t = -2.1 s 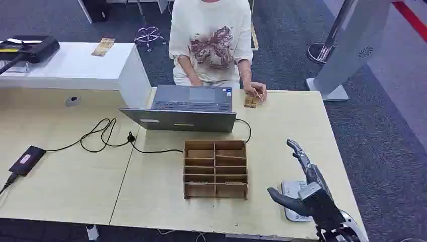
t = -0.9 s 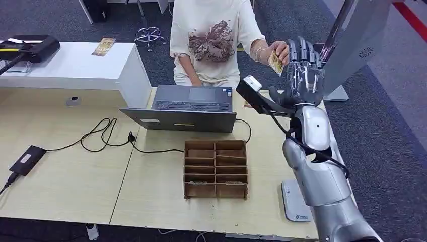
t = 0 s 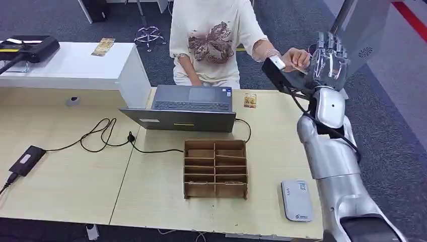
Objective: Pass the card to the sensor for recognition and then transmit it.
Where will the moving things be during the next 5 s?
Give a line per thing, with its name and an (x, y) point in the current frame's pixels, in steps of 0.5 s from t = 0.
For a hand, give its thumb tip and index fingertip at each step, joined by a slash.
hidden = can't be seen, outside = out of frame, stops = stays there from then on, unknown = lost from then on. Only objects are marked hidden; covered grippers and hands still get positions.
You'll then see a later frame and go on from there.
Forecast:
yellow patterned card: (299, 68) (309, 59) (305, 66) (307, 87) (340, 146) (337, 183) (320, 188) (313, 189) (309, 188) (306, 186) (306, 144)
robot hand: (294, 76)/(320, 34) (305, 70)/(317, 50) (305, 69)/(313, 60) (312, 89)/(319, 80) (345, 147)/(353, 137) (341, 182)/(347, 171) (323, 188)/(329, 176) (316, 189)/(322, 178) (311, 188)/(318, 177) (308, 185)/(314, 176) (309, 143)/(315, 135)
human hand on the right: (296, 66)/(305, 65) (303, 65)/(311, 58) (288, 82)/(295, 77) (270, 99)/(275, 98) stops

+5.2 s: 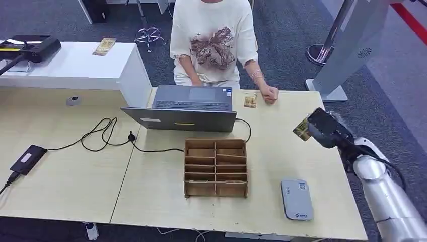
yellow patterned card: (306, 127) (296, 61) (288, 51) hidden hidden (272, 92) stops
robot hand: (310, 126)/(315, 119) (298, 66)/(302, 53) (290, 57)/(296, 43) (284, 61)/(294, 41) (278, 64)/(295, 35) (304, 59)/(335, 15) (310, 90)/(362, 49) (295, 137)/(339, 93) (280, 184)/(316, 136) (273, 189)/(298, 143) (265, 195)/(280, 151)
human hand on the right: (269, 99)/(274, 99) (266, 96)/(271, 98) (280, 57)/(284, 63) (275, 63)/(279, 67) (268, 70)/(273, 74) (269, 93)/(276, 99) (272, 94)/(279, 98) (271, 94)/(277, 99) stops

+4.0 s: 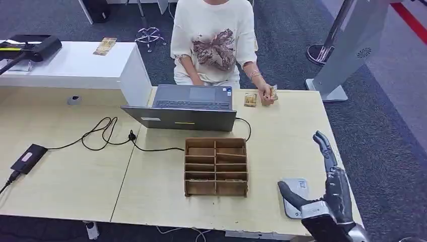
robot hand: (280, 184)/(316, 136) (273, 189)/(298, 143) (265, 195)/(280, 151) (258, 200)/(262, 158) (252, 197)/(255, 156) (245, 194)/(247, 153) (239, 192)/(239, 151) (236, 193)/(236, 152) (235, 192)/(234, 153) (233, 190)/(232, 155) (233, 185)/(232, 155)

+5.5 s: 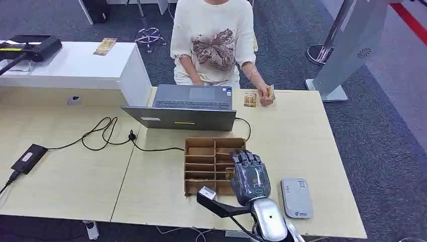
yellow patterned card: (235, 174) (235, 174) (235, 174) (235, 174) (235, 174) (236, 176) (236, 176) (231, 177) (233, 178) (236, 174) (240, 159)
robot hand: (234, 180)/(234, 154) (234, 180)/(234, 155) (233, 180)/(233, 158) (233, 181)/(232, 162) (234, 181)/(232, 166) (234, 180)/(234, 170) (234, 180)/(234, 170) (228, 179)/(230, 172) (232, 179)/(234, 171) (238, 176)/(240, 168) (240, 161)/(242, 153)

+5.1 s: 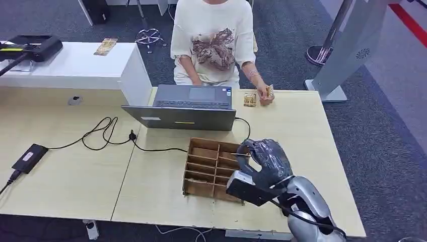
yellow patterned card: (270, 92) (270, 92) hidden hidden hidden hidden hidden (260, 92) stops
yellow patterned card: (241, 155) (231, 129) (230, 102) (229, 75) (233, 62) (244, 71) (256, 80) (266, 89) (271, 97) stops
robot hand: (240, 158)/(242, 150) (231, 132)/(232, 122) (230, 105)/(231, 94) (229, 79)/(230, 67) (230, 63)/(233, 48) (236, 62)/(242, 42) (241, 62)/(251, 35) (249, 61)/(263, 26) (263, 57)/(285, 15) (271, 49)/(302, 9) (279, 121)/(292, 80)
human hand on the right: (267, 92)/(272, 98) (266, 92)/(272, 98) (249, 79)/(254, 85) (232, 67)/(236, 72) (227, 62)/(231, 68) (240, 71)/(244, 78) (253, 80)/(256, 87) (266, 88)/(267, 96) (275, 93)/(270, 102) stops

